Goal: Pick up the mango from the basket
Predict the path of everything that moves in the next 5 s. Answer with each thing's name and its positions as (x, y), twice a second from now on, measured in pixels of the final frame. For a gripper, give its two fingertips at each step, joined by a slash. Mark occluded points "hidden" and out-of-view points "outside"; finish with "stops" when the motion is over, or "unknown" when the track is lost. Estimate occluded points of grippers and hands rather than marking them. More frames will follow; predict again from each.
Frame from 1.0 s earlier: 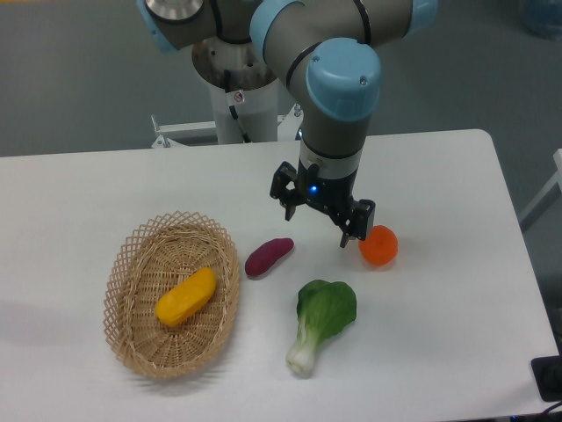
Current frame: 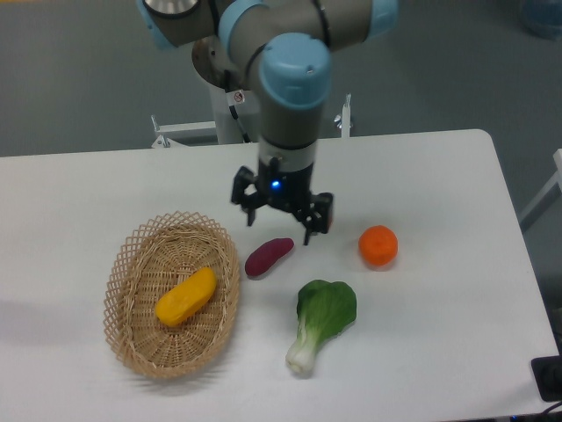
yellow mango: (185, 297) (185, 297) (185, 297) (185, 297) (184, 297) (183, 296) (233, 280) (283, 264) (333, 248) (387, 234) (403, 229)
gripper: (306, 240)/(255, 223) (241, 278)/(192, 262) (214, 294)/(169, 275) (202, 299)/(165, 272) (199, 308)/(163, 281) (189, 306)/(173, 295) (189, 308)/(173, 297) (256, 293)/(235, 283) (348, 250)/(326, 238) (414, 234)/(391, 222) (421, 236)/(398, 224)

